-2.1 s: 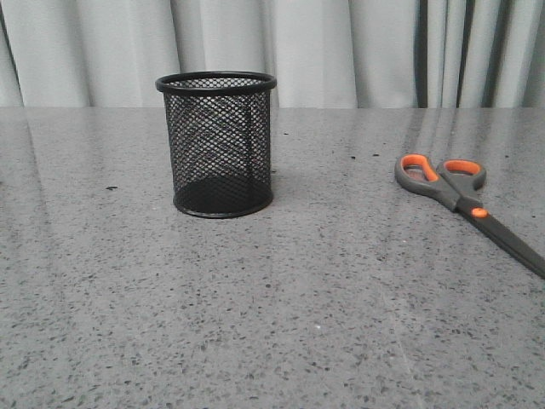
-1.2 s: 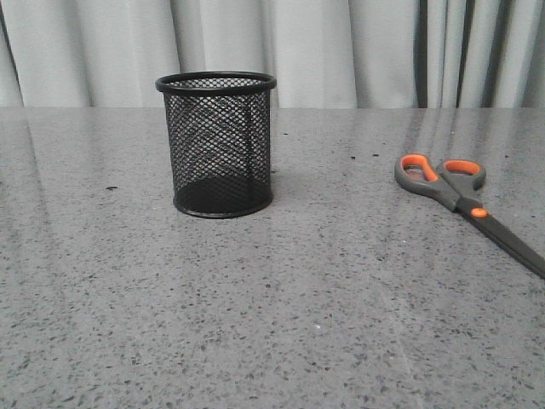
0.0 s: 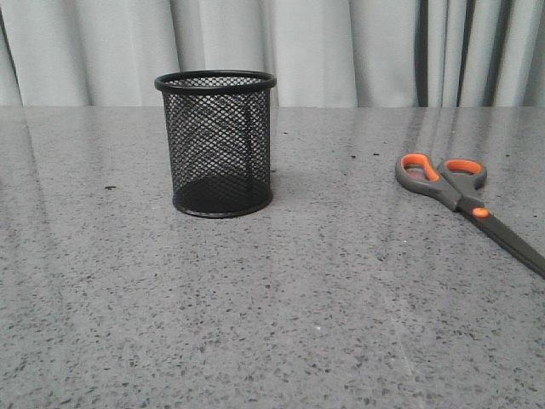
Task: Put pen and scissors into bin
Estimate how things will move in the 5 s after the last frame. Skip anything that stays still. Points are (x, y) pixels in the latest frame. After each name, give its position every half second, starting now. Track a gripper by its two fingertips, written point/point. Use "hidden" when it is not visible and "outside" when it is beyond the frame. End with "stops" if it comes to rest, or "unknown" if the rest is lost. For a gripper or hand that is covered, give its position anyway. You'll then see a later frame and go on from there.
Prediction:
pink pen: hidden hidden hidden hidden hidden hidden hidden hidden hidden (55, 103) (176, 43)

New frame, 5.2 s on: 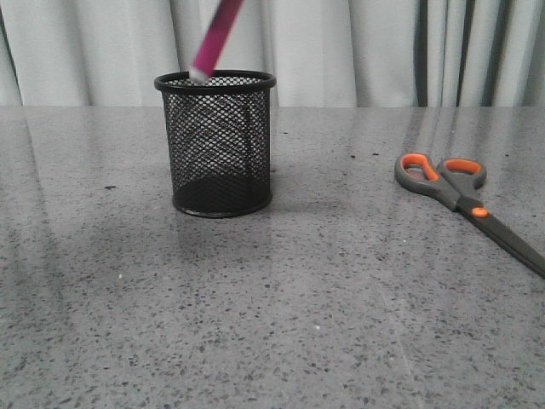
pink pen: (224, 19) (237, 48) (225, 95) (217, 127) stops
grey and orange scissors: (465, 202) (465, 202) (465, 202) (465, 202) (465, 202) (465, 202) (462, 201) (456, 199) (439, 160) (407, 65) (311, 5)
left gripper: outside (261, 26)/(250, 22) (265, 15)/(236, 16) outside outside outside outside outside outside outside outside
right gripper: outside outside outside outside (488, 168)/(542, 169) (440, 199)/(487, 193) (434, 204)/(476, 198) (433, 205)/(465, 199) (433, 204)/(460, 199) outside outside

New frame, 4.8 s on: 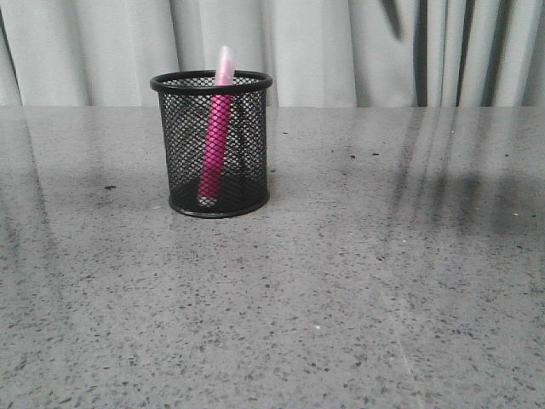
pink pen: (217, 127) (217, 127) (217, 127) (217, 127) (217, 127) (208, 126) (196, 124) (202, 124) stops
grey and orange scissors: (387, 9) (260, 14) (228, 44) (223, 65) (215, 67) (199, 74) (179, 81) stops
right gripper: outside outside (216, 24)/(233, 22) (212, 52)/(229, 50) (204, 54)/(223, 52) (200, 64)/(229, 63) (198, 75)/(240, 73) outside outside outside outside

